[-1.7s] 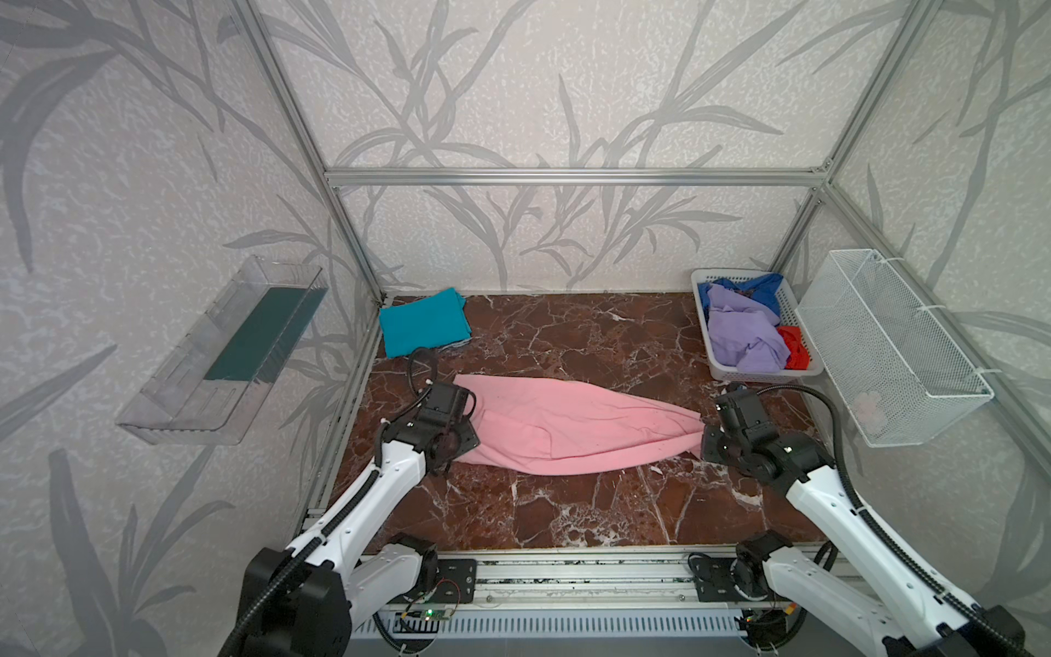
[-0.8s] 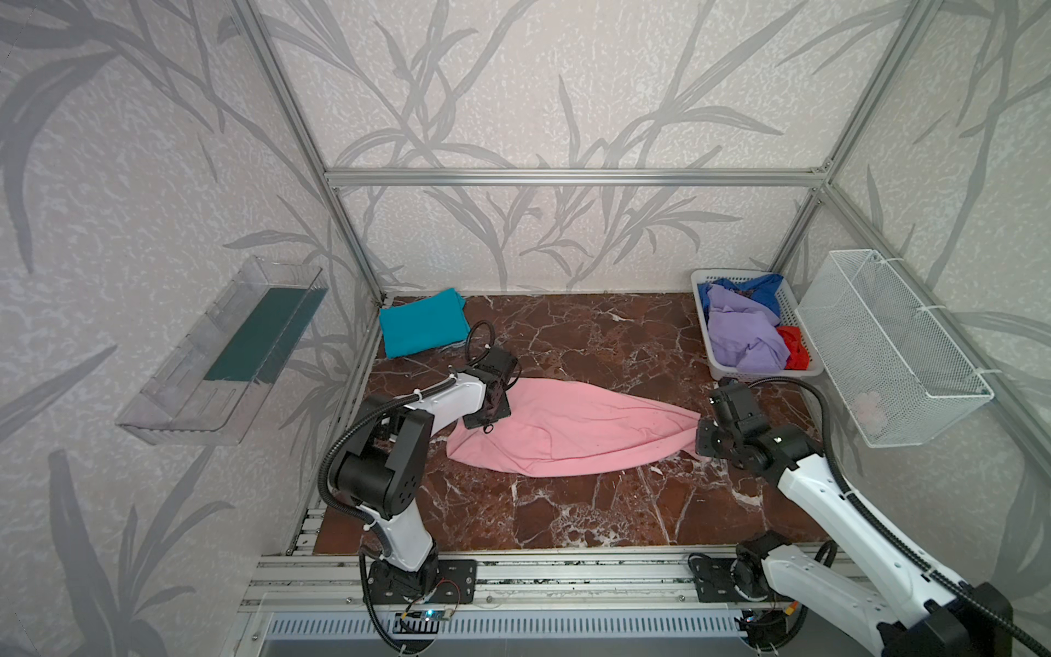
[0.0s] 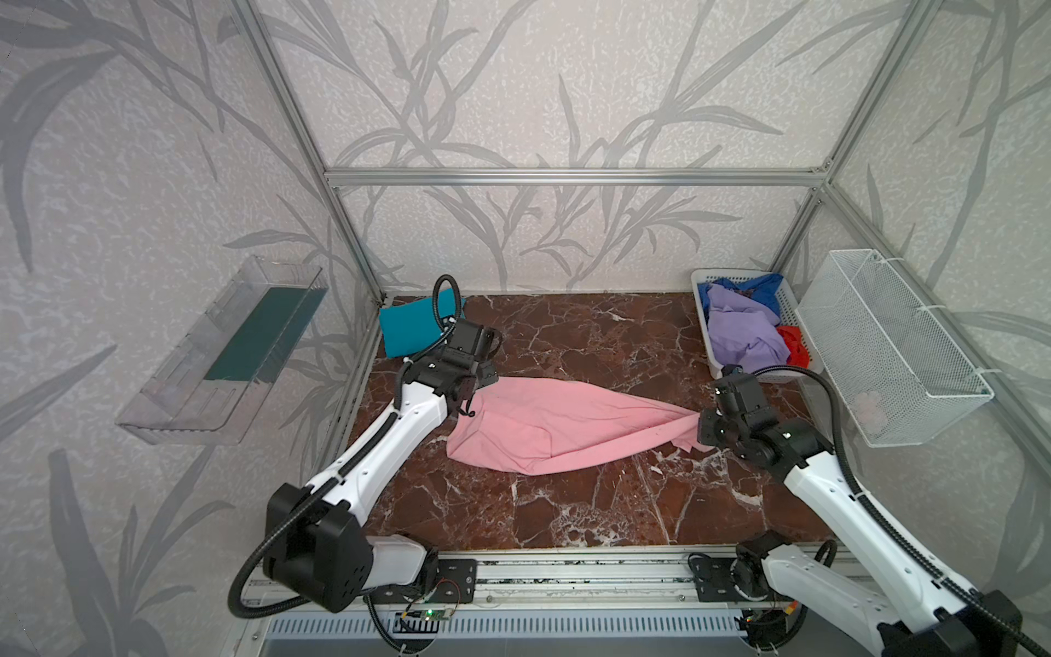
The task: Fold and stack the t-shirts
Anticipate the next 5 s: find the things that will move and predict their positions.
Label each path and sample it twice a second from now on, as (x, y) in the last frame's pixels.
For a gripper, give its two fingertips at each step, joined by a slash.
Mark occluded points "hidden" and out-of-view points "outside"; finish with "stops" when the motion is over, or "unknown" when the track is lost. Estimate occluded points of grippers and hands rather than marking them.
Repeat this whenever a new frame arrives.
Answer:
robot's left gripper: (473, 370)/(474, 370) (481, 412)/(493, 408) (487, 421)/(505, 414) (491, 416)/(492, 416) (476, 411)/(488, 406) (476, 425)/(488, 421) (478, 418)/(493, 412) (478, 407)/(490, 402) (484, 406)/(484, 406) (476, 375)/(477, 375) (474, 414)/(494, 404)

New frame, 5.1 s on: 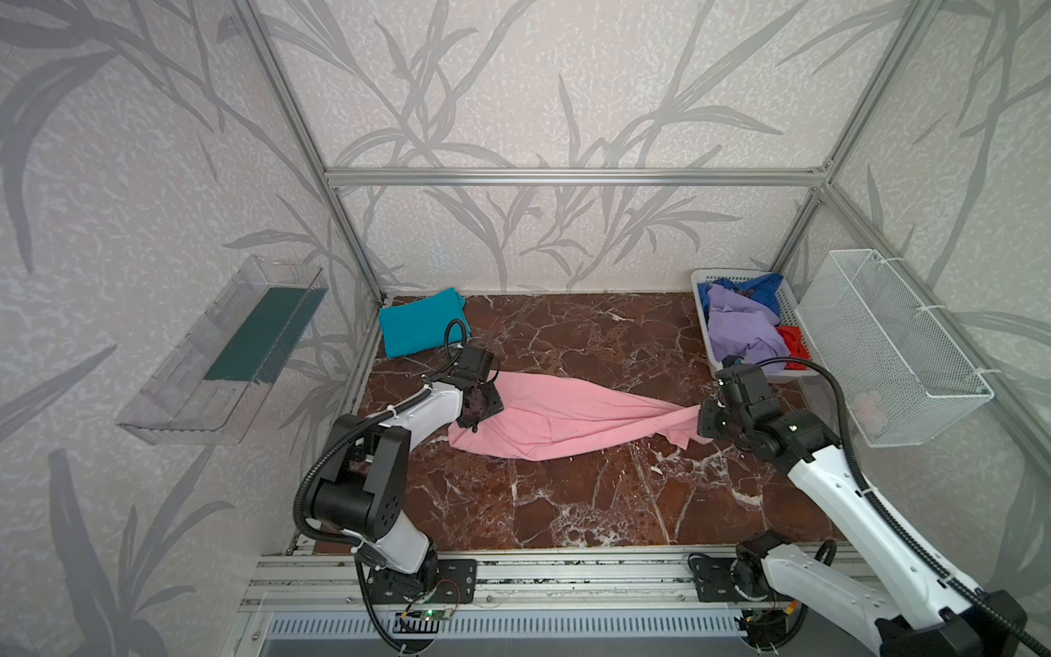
pink t-shirt: (562, 414) (562, 414) (562, 412) (562, 412) (562, 412) (560, 397) (553, 347) (520, 372) (530, 391) (552, 403) (557, 403)
robot's left gripper: (479, 414)/(497, 406) (494, 408)/(494, 407) (488, 398)/(497, 393) (485, 401)/(497, 395) (491, 401)/(491, 401) (472, 364)/(472, 364) (382, 251)/(383, 251) (279, 212)/(280, 212) (458, 269)/(459, 269) (495, 279)/(495, 278) (486, 273)/(490, 272)
robot's right gripper: (710, 414)/(710, 414) (709, 417)/(709, 417) (709, 417)/(709, 417) (709, 418)/(709, 418) (709, 418)/(709, 418) (713, 408)/(714, 408) (733, 322)/(734, 322) (766, 281)/(767, 281) (686, 335)/(687, 335) (657, 342)/(658, 342) (660, 327)/(661, 327)

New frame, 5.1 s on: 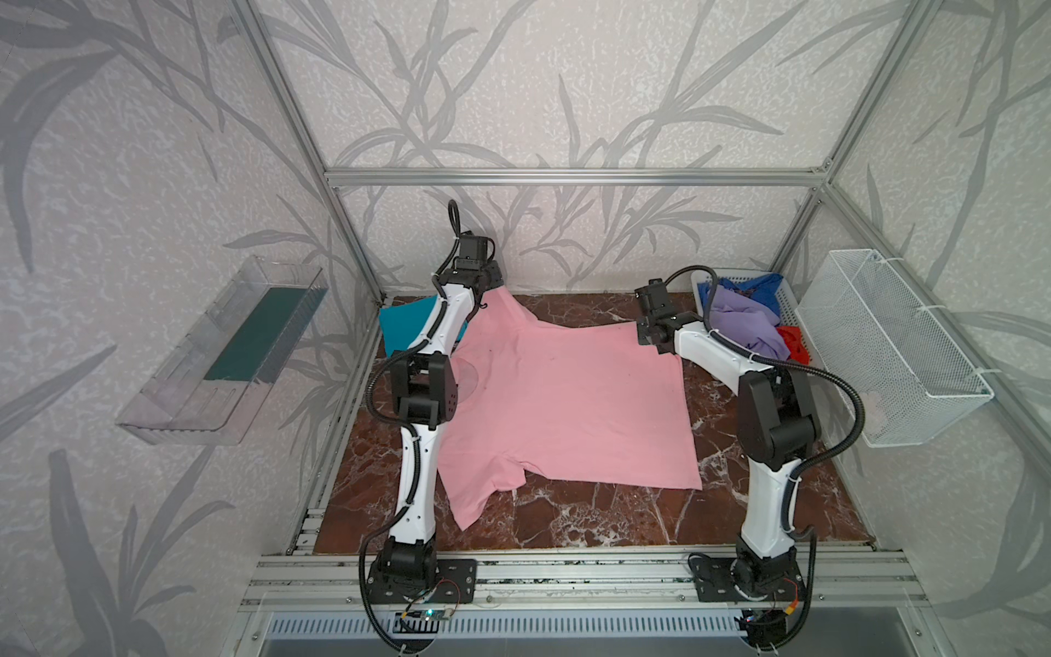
robot's left gripper: (481, 276)/(493, 272) (449, 313)/(472, 305) (493, 403)/(503, 400) (514, 469)/(542, 471) (508, 481)/(519, 482) (514, 475)/(515, 475) (500, 492)/(523, 494) (496, 423)/(522, 421) (497, 353)/(522, 348) (495, 304)/(516, 300) (481, 314)/(503, 306)
robot's right gripper: (656, 327)/(664, 326) (635, 322)/(658, 319) (631, 451)/(633, 450) (669, 466)/(672, 465) (668, 466)/(671, 465) (668, 459)/(671, 458) (672, 462)/(677, 461) (661, 449)/(678, 447) (643, 414)/(669, 411) (631, 355)/(647, 353) (628, 345)/(643, 344)

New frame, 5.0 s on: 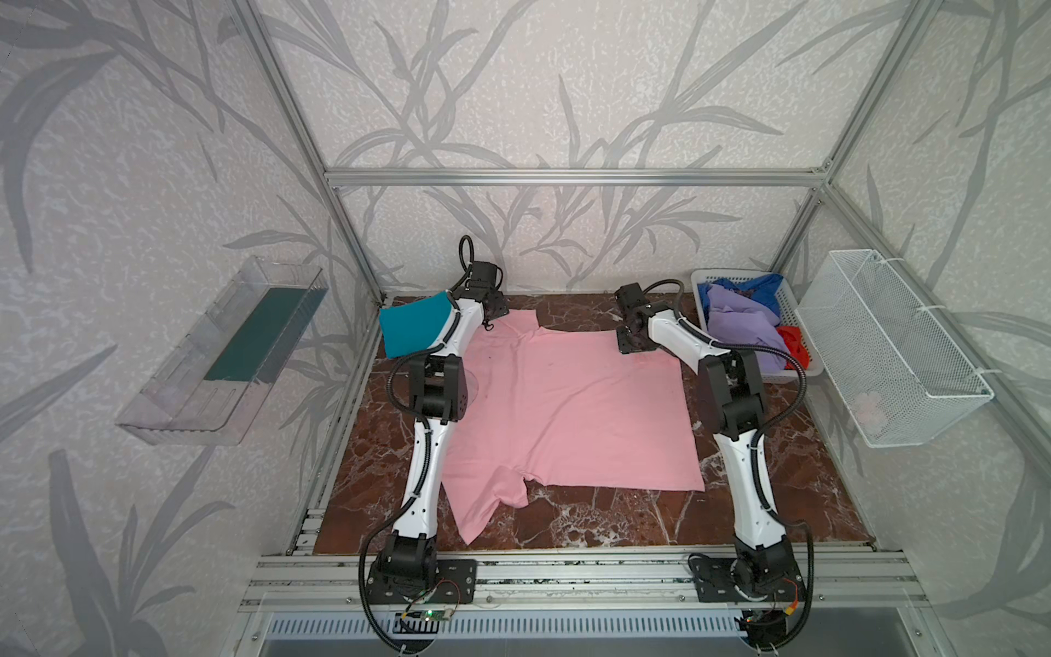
pink t-shirt: (557, 411) (557, 411) (557, 409) (557, 417) (557, 429) stops
robot's left gripper: (481, 314)/(503, 306) (502, 308)/(502, 308) (494, 299)/(494, 299) (481, 321)/(481, 321) (470, 395)/(470, 395) (453, 404)/(473, 396) (476, 364)/(485, 361) (458, 372)/(467, 369) (466, 360)/(467, 360) (462, 367)/(463, 367) (454, 370)/(454, 370)
robot's right gripper: (628, 345)/(643, 344) (641, 343)/(642, 343) (651, 341)/(654, 341) (660, 361)/(661, 361) (670, 380)/(672, 379) (669, 395)/(689, 394) (673, 397)/(675, 397) (684, 404)/(697, 401) (580, 367)/(583, 367) (500, 391)/(510, 389) (505, 403)/(507, 402)

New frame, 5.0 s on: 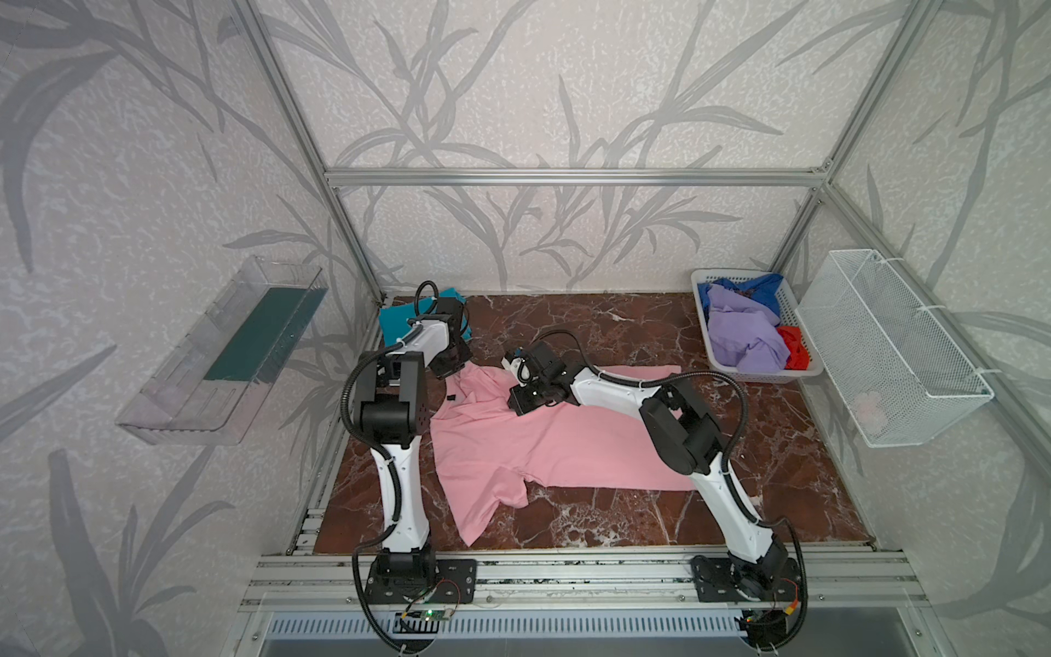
robot's left gripper: (453, 370)/(453, 370) (444, 367)/(444, 367) (442, 356)/(443, 356) (461, 368)/(462, 367) (459, 362)/(459, 362) (433, 378)/(433, 378) (429, 384)/(430, 384) (435, 373)/(435, 373) (463, 351)/(468, 347) (467, 365)/(473, 361) (470, 367)/(470, 367)
robot's right gripper: (507, 405)/(508, 405) (518, 442)/(522, 438) (498, 376)/(498, 376) (494, 401)/(494, 401) (499, 447)/(499, 447) (518, 448)/(518, 448) (575, 373)/(576, 373) (598, 367)/(598, 367) (602, 356)/(602, 356) stops

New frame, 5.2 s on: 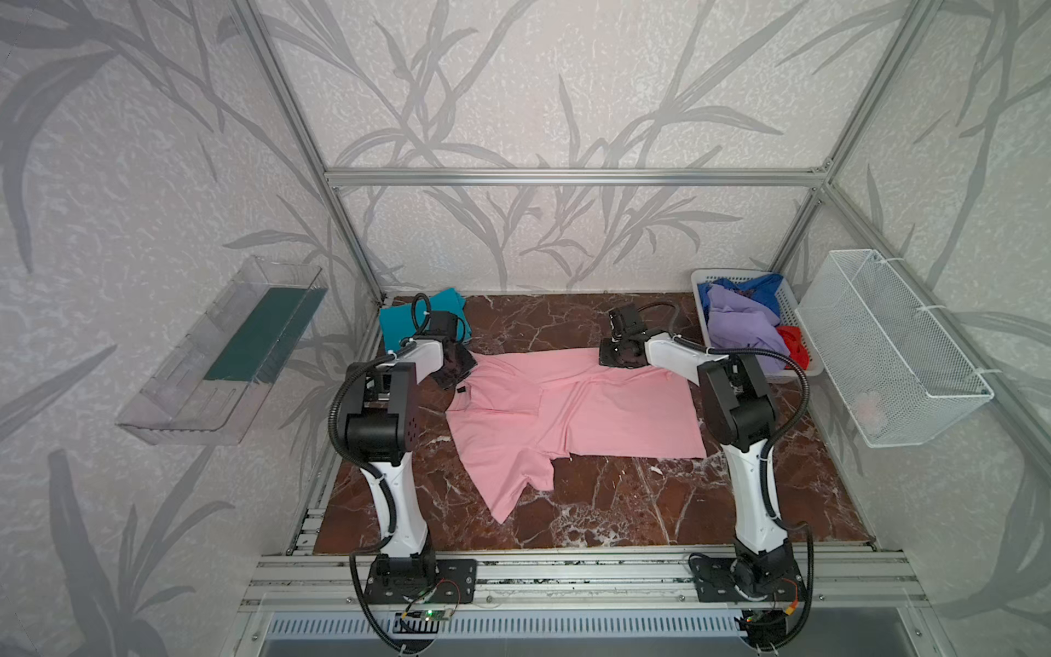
robot's left gripper: (463, 374)/(464, 374) (454, 379)/(454, 379) (445, 389)/(451, 385) (454, 406)/(470, 397) (468, 421)/(481, 414) (466, 420)/(478, 412) (466, 418)/(477, 410) (465, 416)/(476, 409) stops
robot's right gripper: (608, 357)/(608, 357) (610, 357)/(610, 357) (611, 362)/(611, 362) (624, 356)/(626, 356) (671, 374)/(675, 374) (658, 378)/(669, 379) (661, 371)/(664, 371) (660, 368)/(666, 371) (660, 371)/(661, 371) (683, 369)/(684, 369) (689, 385)/(703, 388)

